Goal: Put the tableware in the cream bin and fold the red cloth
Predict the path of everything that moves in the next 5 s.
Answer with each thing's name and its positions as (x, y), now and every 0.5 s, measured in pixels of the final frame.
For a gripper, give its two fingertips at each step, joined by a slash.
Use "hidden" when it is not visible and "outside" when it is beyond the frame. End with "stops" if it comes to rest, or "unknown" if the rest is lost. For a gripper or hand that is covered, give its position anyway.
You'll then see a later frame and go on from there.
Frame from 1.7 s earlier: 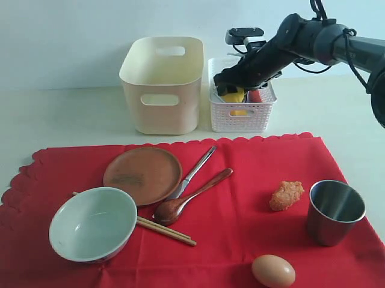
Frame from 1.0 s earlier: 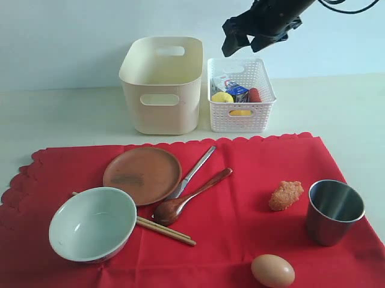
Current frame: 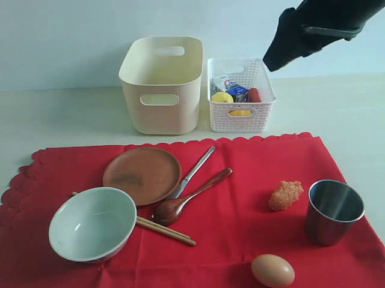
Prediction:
brown egg: (273, 271) (273, 271) (273, 271) (274, 274) (274, 276) (263, 227) (244, 112) (248, 72) (244, 81) (245, 90) (246, 99)
robot's right gripper: (266, 66)/(297, 53) (249, 163)/(273, 134) (259, 240)/(279, 201) (256, 276)/(276, 241) outside/(279, 262) (257, 269)/(273, 244) (227, 110)/(249, 93) (233, 62)/(255, 54) (229, 83)/(248, 79) (232, 97)/(250, 92) (232, 75)/(256, 67)

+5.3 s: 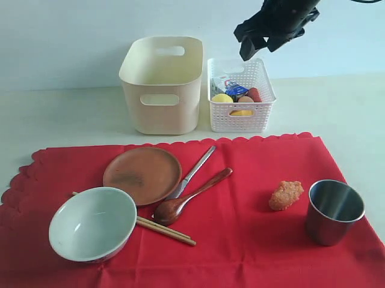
orange fried chicken piece: (286, 196) (286, 196) (286, 196) (286, 196) (285, 194) (284, 191) (282, 187) stops
robot's right gripper: (242, 57)/(268, 49) (266, 79)/(294, 72) (285, 137)/(316, 130) (269, 158)/(302, 154) (268, 183)/(301, 181) (265, 186)/(298, 184) (275, 179)/(307, 173) (279, 167)/(304, 151) (272, 182)/(278, 158) (281, 199)/(282, 175) (277, 195)/(280, 176)

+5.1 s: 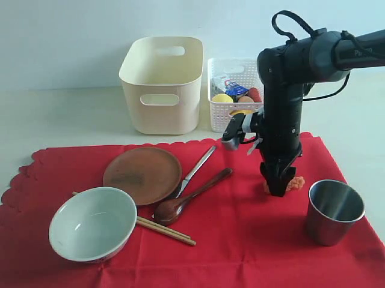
orange fried chicken piece: (284, 185) (259, 154) (234, 123) (225, 87) (236, 56) (235, 77) (234, 92) (235, 93) stops
robot's right gripper: (277, 195)/(281, 176) (246, 160)/(256, 143) (209, 121)/(222, 106) (206, 94)/(221, 82) (226, 48)/(244, 41) (223, 76)/(239, 69) (225, 94)/(240, 86) (223, 72)/(245, 64) (242, 68)/(265, 61) (258, 86)/(285, 82) (291, 99)/(323, 91)

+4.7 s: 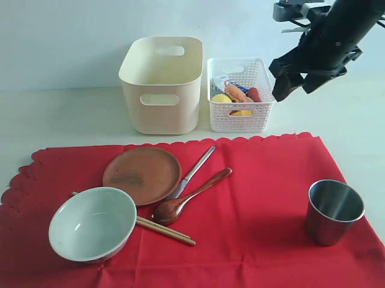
steel cup: (335, 212) (335, 212) (335, 212) (335, 212) (335, 199) (328, 169) (300, 118) (254, 65) (209, 36) (184, 48) (181, 63)
robot's right gripper: (272, 96)/(300, 89) (312, 100)/(349, 91) (338, 160)/(378, 151) (334, 193)/(371, 184) (338, 216)/(359, 210) (342, 165)/(344, 165) (312, 119)/(314, 118) (266, 67)/(267, 67) (219, 38)/(221, 38) (192, 46)/(193, 45) (188, 58)/(189, 58)

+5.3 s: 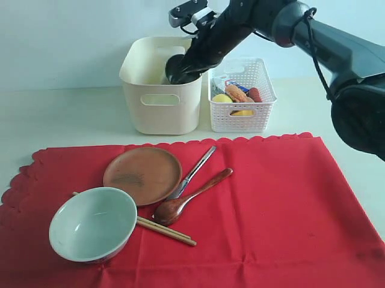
steel cup: (181, 72) (180, 91) (181, 90) (181, 90) (181, 90) hidden hidden hidden hidden (181, 90) (181, 90)
pale green bowl: (93, 225) (93, 225) (93, 225) (93, 225) (93, 225) (93, 225) (90, 227) (91, 236) (94, 168) (96, 100) (117, 79)
robot's right gripper: (189, 71)/(189, 71) (182, 75)/(195, 66) (184, 47)/(199, 37) (170, 48)/(187, 43) (120, 124)/(138, 114) (117, 196)/(134, 179) (114, 221)/(127, 208) (115, 216)/(117, 214) (107, 192)/(109, 190) (105, 96)/(107, 94) (186, 16)/(188, 15)

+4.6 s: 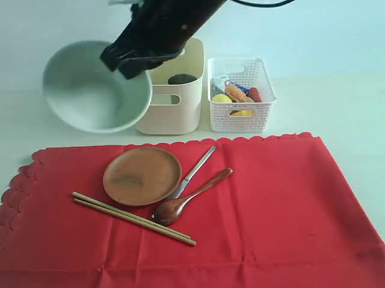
steel cup: (181, 90) (182, 90) (182, 90) hidden (185, 85) (180, 79) stops
pale green bowl: (97, 86) (123, 77) (148, 68) (167, 76) (165, 94) (164, 102) stops
robot's right gripper: (123, 75)/(125, 74) (189, 19)/(191, 18) (188, 51)/(190, 51) (183, 62)/(187, 61) (179, 60)/(194, 54) (179, 38)/(196, 34) (186, 51)/(203, 48) (211, 113)/(222, 104) (230, 189)/(228, 175) (211, 197)/(204, 177) (204, 200)/(197, 179)

